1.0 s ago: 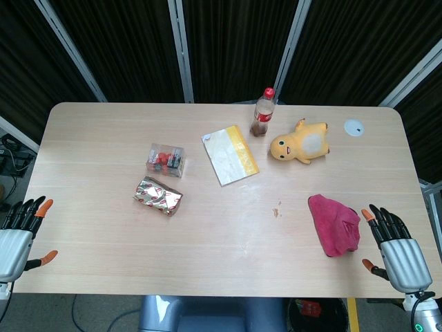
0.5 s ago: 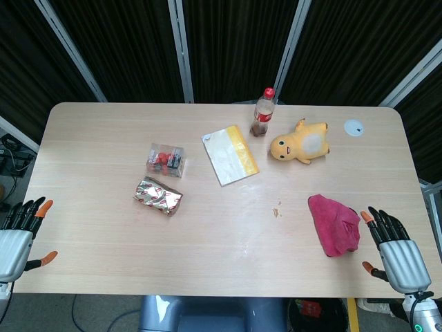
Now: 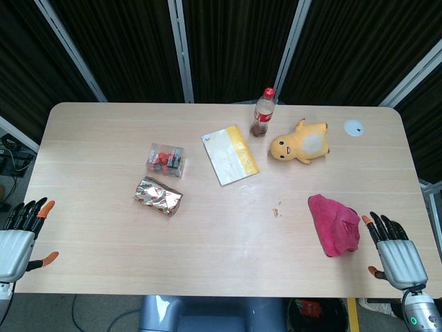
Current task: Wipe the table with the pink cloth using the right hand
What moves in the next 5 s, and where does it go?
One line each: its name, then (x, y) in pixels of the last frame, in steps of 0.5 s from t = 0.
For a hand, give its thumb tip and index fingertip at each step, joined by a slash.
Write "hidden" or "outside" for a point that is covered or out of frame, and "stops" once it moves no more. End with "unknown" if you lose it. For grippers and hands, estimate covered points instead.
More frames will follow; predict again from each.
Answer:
pink cloth: (335, 225) (335, 225) (335, 225) (335, 225) (334, 223) (333, 220) (325, 218) (306, 219) (285, 217) (258, 216) (282, 213)
right robot hand: (369, 268)/(363, 216) (365, 259)/(360, 210) (355, 258)/(354, 211) (346, 249)/(344, 203) (338, 241)/(335, 195) (335, 235)/(333, 198) (327, 229)/(324, 203) (305, 228)/(303, 205) (280, 227)/(277, 205) (254, 226)/(250, 203) (285, 220)/(282, 197)

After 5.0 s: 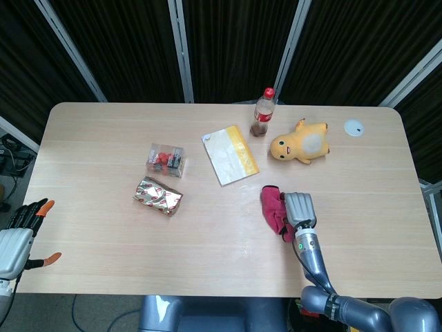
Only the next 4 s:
pink cloth: (282, 213) (320, 207) (323, 208) (297, 211) (279, 202) (307, 186) (312, 194) stops
right robot hand: (285, 220)/(282, 197) (324, 214)/(325, 190) (327, 215)/(327, 192) (296, 219)/(293, 195) (286, 207)/(284, 183) (317, 193)/(316, 168) (327, 202)/(327, 163) (345, 220)/(347, 172) (367, 238)/(366, 190)

